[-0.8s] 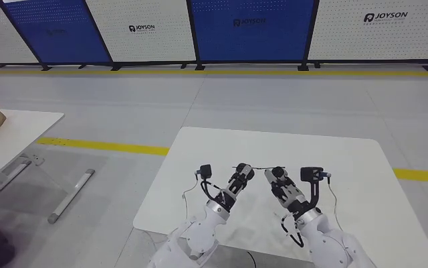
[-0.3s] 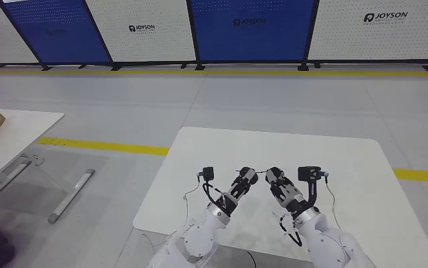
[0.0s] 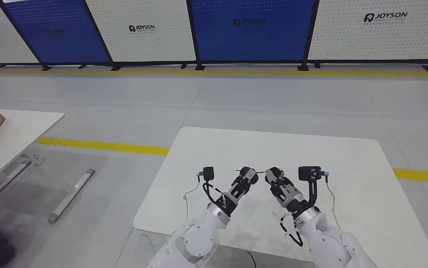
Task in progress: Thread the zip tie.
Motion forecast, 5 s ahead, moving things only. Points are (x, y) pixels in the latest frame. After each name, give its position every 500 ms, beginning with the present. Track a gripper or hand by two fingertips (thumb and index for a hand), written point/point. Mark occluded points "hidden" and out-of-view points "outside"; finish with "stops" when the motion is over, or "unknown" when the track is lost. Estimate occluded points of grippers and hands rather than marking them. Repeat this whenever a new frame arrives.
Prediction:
robot's right gripper: (265, 171)/(265, 171) (260, 178)/(283, 176) (261, 176)/(279, 174) (256, 174)/(273, 172) (257, 173)/(270, 171) (259, 173)/(266, 171) (264, 173)/(264, 173) (263, 175)/(264, 174) (260, 175)/(266, 174) (260, 175)/(263, 174) (262, 175)/(262, 175)

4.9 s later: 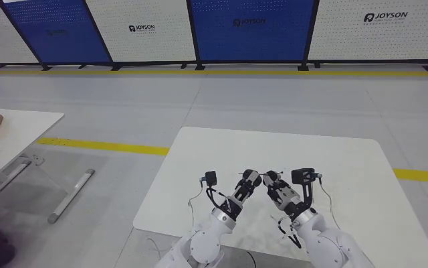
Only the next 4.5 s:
black zip tie: (261, 174) (261, 175) (261, 175) (259, 175) (256, 173) (251, 170) (234, 165) (227, 161) (218, 158) (217, 157)
robot's left gripper: (256, 170)/(256, 170) (257, 170)/(257, 170) (259, 170)/(259, 170) (259, 169)/(259, 169) (259, 169)/(259, 169) (252, 165)/(252, 165) (234, 160)/(234, 160) (231, 160)/(231, 160) (217, 153)/(217, 153) (217, 153)/(217, 153)
robot's right gripper: (262, 175)/(262, 175) (261, 176)/(261, 176) (259, 178)/(259, 178) (259, 179)/(259, 179) (259, 179)/(259, 178) (266, 171)/(276, 170) (315, 162)/(329, 170) (325, 161)/(330, 171) (374, 159)/(360, 176) (374, 159)/(360, 176)

